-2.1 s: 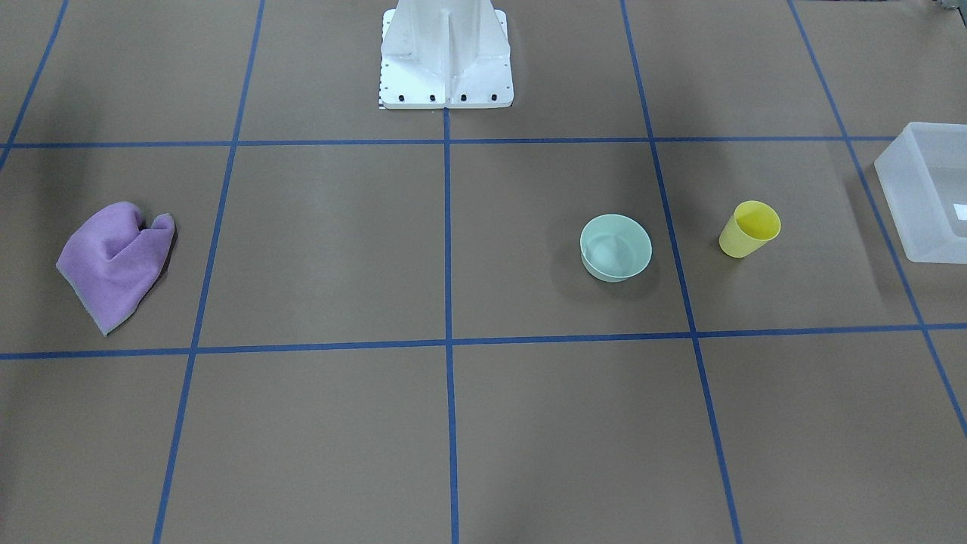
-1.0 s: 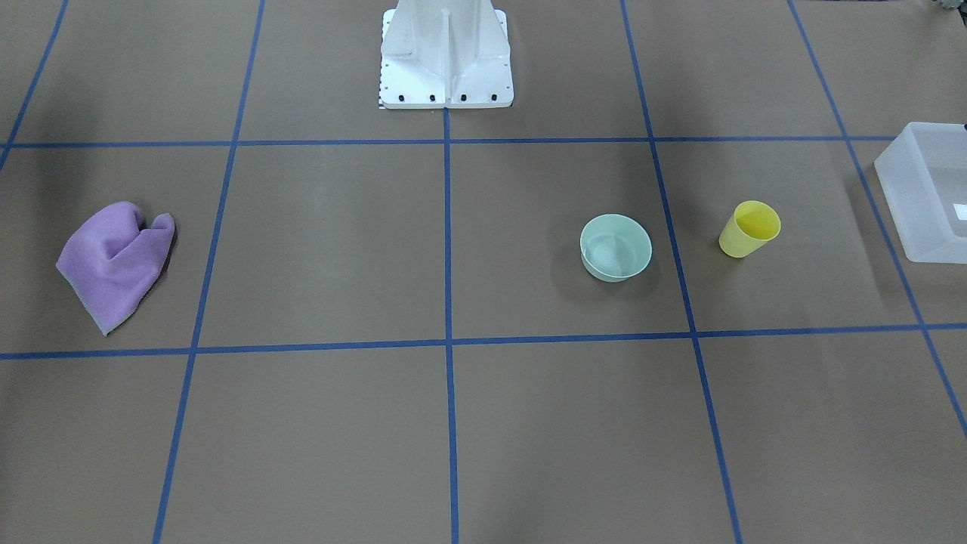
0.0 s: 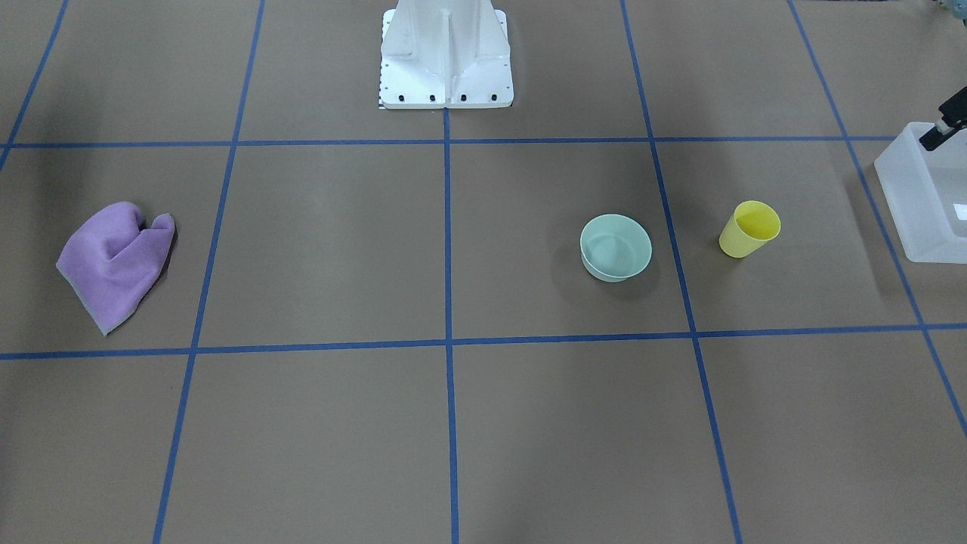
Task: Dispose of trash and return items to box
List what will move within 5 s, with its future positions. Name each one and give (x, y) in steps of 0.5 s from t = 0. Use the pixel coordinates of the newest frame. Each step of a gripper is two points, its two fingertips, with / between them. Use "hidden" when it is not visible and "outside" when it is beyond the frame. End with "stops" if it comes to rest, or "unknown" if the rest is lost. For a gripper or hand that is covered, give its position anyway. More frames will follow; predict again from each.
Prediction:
mint green bowl: (615, 248) (615, 248) (615, 248) (615, 248) (614, 248) (609, 249) (604, 250) (601, 251) (609, 247) (626, 239) (733, 221)
robot's left gripper: (965, 152)/(921, 148) (825, 178)/(780, 186) (706, 205)/(662, 221) (672, 238)/(631, 259) (656, 243)/(622, 261) (635, 236)/(630, 239) (638, 231)/(637, 231) (650, 229)/(620, 243) (641, 241)/(623, 250) (628, 237)/(626, 238) (747, 205)/(746, 205)

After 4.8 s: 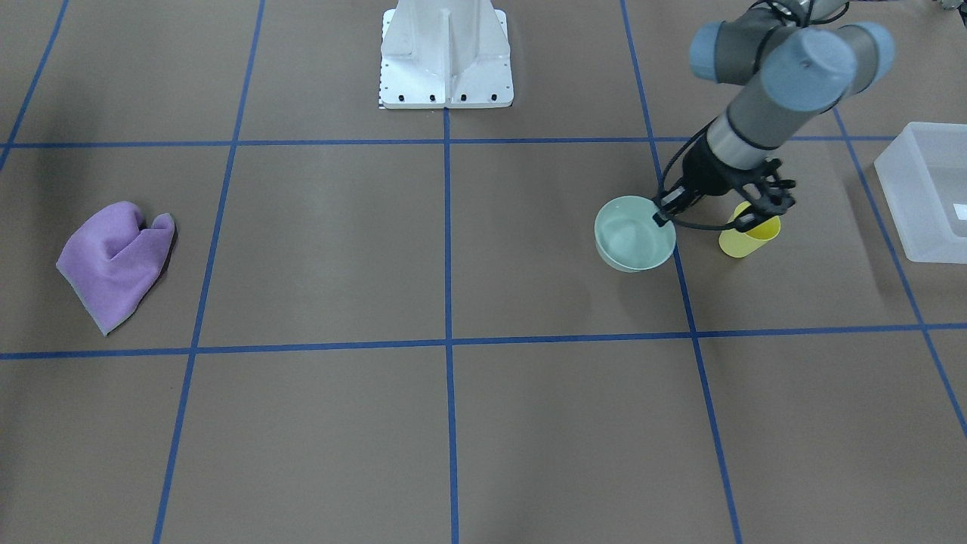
mint green bowl: (635, 234) (836, 207) (926, 192) (943, 183) (961, 175) (963, 185) (962, 196) stops
purple cloth: (115, 263) (115, 263) (115, 263) (115, 263) (115, 263) (115, 263) (115, 263) (118, 262) (108, 257) (88, 249) hidden
robot's left gripper: (661, 222)/(659, 223) (860, 196)/(859, 196) outside outside outside outside outside outside outside (872, 219)/(836, 231) (800, 217)/(761, 226)
robot's right gripper: outside outside outside (3, 222)/outside (47, 234)/outside (115, 257)/(61, 266) (136, 253)/(84, 261) (131, 255)/(109, 258) (100, 244)/(98, 245) outside outside

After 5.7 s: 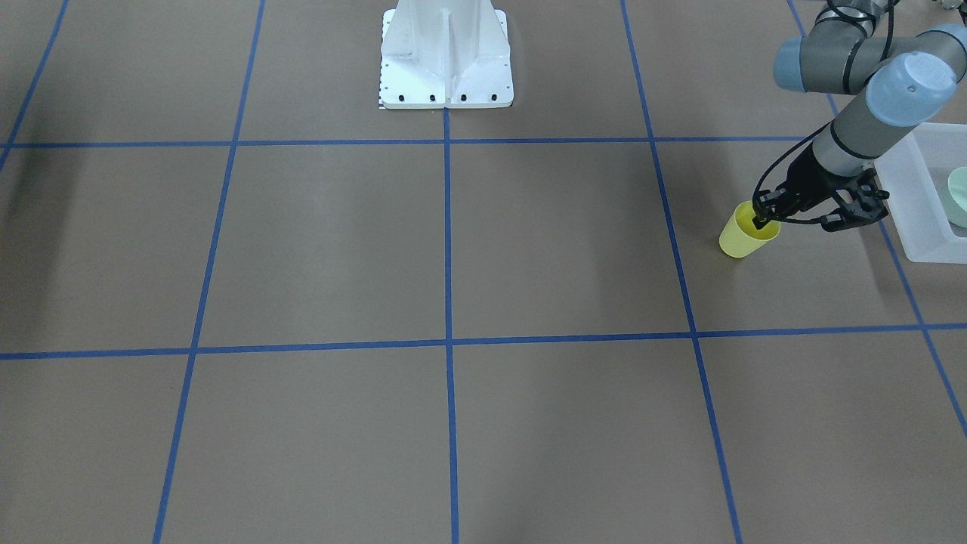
yellow cup: (749, 228) (781, 216) (813, 204) (829, 198) hidden hidden hidden hidden hidden hidden hidden
robot's left gripper: (773, 221)/(751, 225) (755, 217)/(754, 217) (803, 202)/(801, 202) (891, 190)/(890, 189) outside outside outside outside outside outside outside

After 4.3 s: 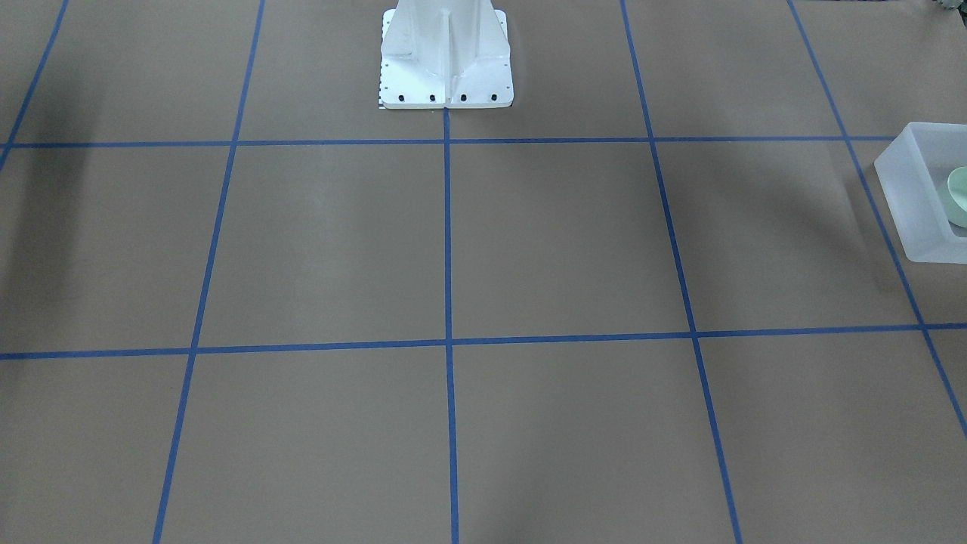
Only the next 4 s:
robot's left gripper: outside outside outside outside outside outside/(946, 161) outside/(943, 151) outside/(942, 157) outside/(947, 163)

